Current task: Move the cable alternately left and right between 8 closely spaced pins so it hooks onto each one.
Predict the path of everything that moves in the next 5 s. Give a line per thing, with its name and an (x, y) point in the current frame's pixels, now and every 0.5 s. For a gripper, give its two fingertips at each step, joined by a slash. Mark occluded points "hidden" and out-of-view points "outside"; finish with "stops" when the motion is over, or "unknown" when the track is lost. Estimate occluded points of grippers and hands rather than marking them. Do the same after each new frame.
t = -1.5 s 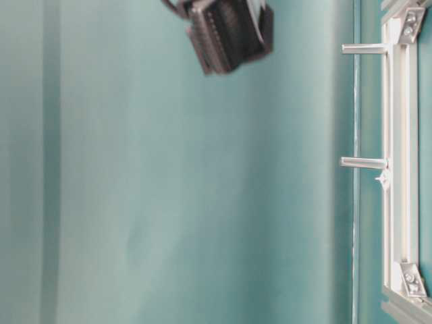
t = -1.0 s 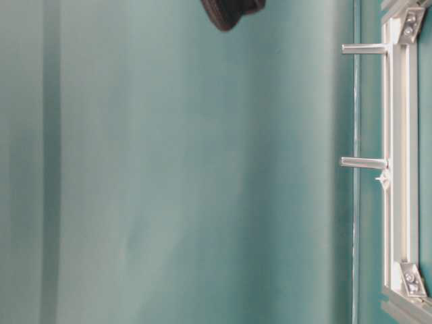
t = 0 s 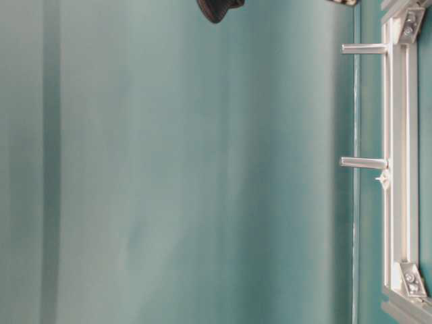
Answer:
robot's right gripper: outside outside outside (429, 5)/outside outside (431, 116)/outside outside outside outside outside outside

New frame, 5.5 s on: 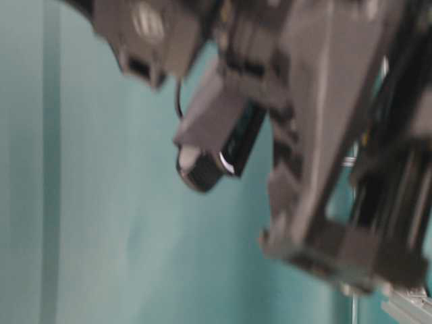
robot's right gripper: outside outside outside outside outside outside outside (426, 248)/outside (421, 311)/(429, 289) outside outside

